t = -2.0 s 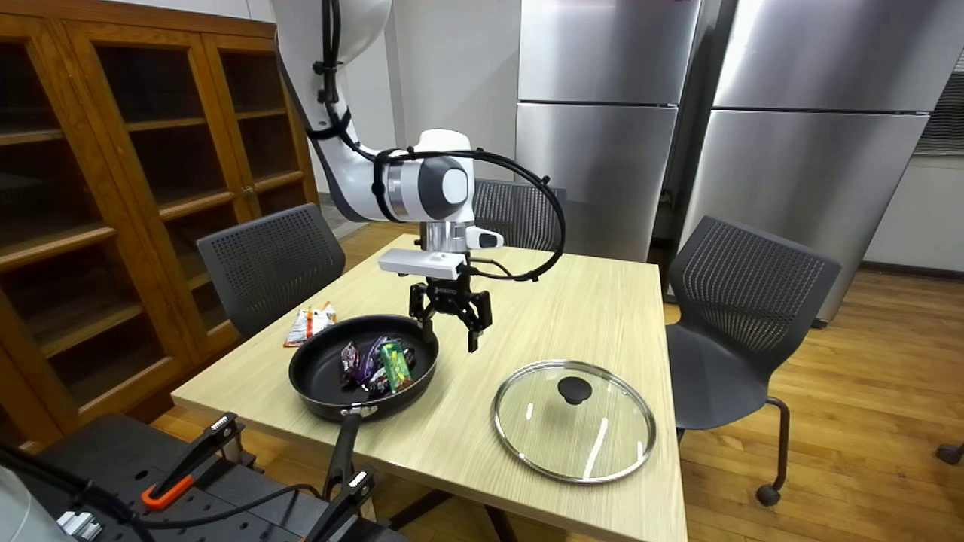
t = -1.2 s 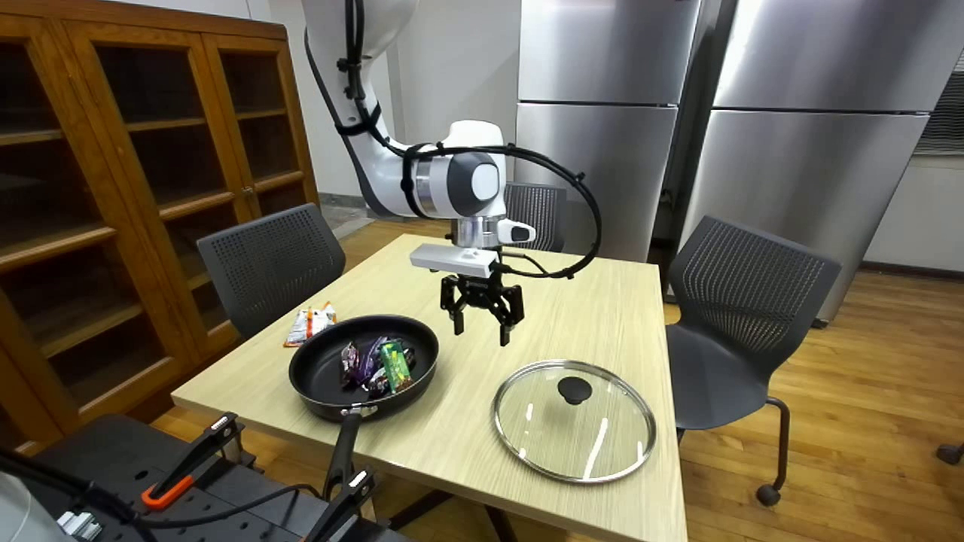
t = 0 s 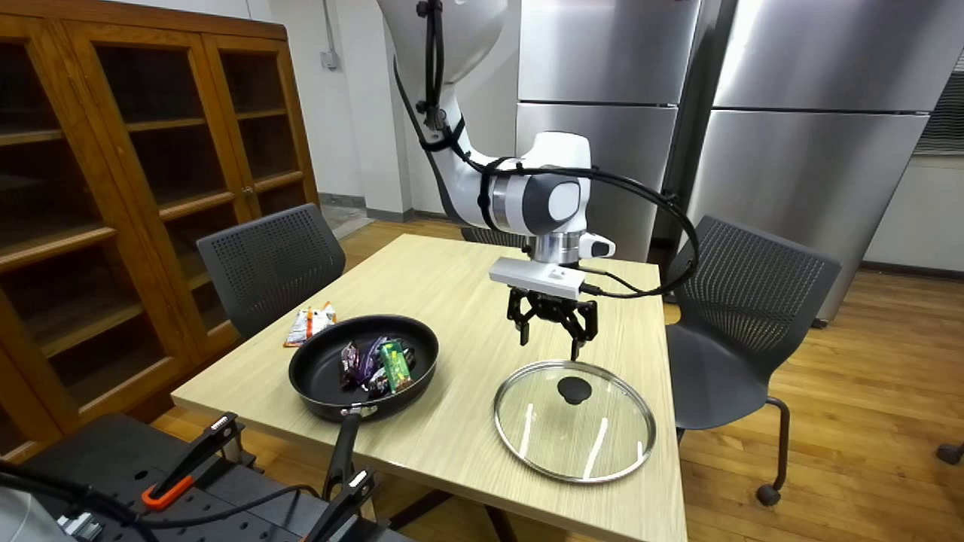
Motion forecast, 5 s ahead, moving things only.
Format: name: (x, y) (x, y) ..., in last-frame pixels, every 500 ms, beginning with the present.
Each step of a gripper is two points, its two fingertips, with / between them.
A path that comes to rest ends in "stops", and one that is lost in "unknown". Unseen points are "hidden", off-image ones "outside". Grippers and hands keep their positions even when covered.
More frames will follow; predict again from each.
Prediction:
glass lid with black knob: (574, 420) (574, 420) (574, 420) (574, 420) (574, 420) (574, 420) (574, 420) (570, 411) (561, 391) (550, 372) (537, 358)
gripper: (573, 357)/(525, 346) (589, 376)/(541, 362) (599, 389)/(550, 374) (601, 395)/(553, 380) (601, 401)/(552, 385) (598, 402)/(555, 388) (593, 402)/(560, 391) (587, 397)/(554, 387) (578, 373)/(547, 365) (567, 351)/(535, 346) (554, 338)/(522, 335)

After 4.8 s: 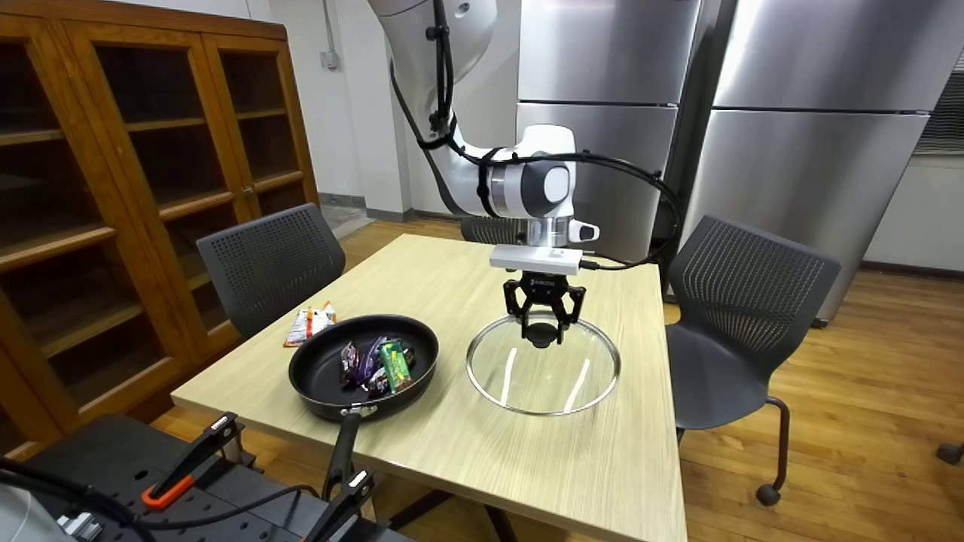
glass lid with black knob: (542, 363) (530, 351) (520, 337) (494, 336) (467, 334) (435, 336) (402, 337) (380, 342) (364, 348) stops
gripper: (559, 343)/(527, 338) (545, 330)/(513, 328) (535, 315)/(503, 313) (515, 309)/(483, 308) (484, 311)/(452, 311) (450, 313)/(419, 315) (421, 313)/(390, 316) (395, 314)/(364, 319) (378, 321)/(347, 326) stops

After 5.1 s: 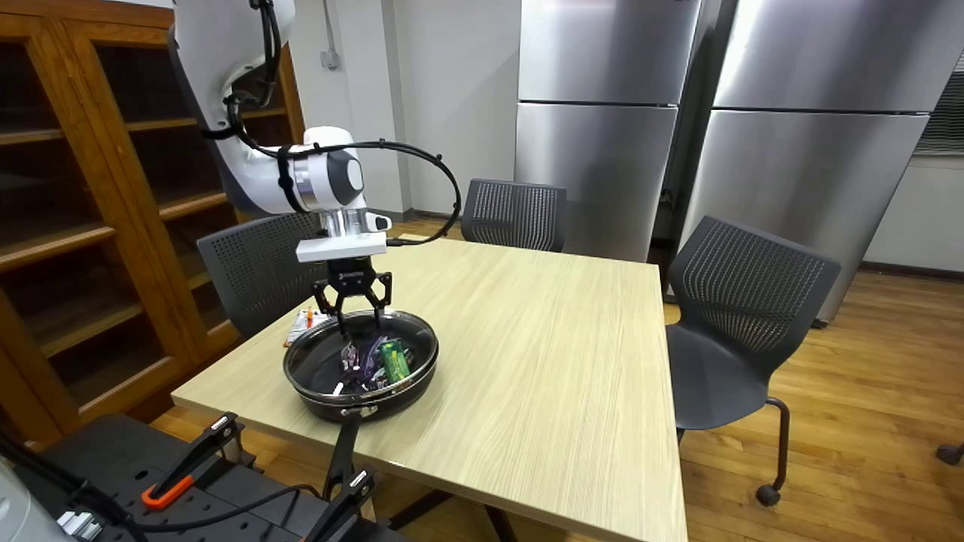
gripper: (378, 327)/(346, 332) (380, 329)/(349, 334) (380, 332)/(349, 337) (380, 332)/(349, 337) (380, 332)/(349, 337) (386, 329)/(341, 337) (389, 324)/(343, 332) (400, 305)/(354, 312) (422, 289)/(375, 295) (448, 283)/(400, 288) (461, 280)/(411, 284)

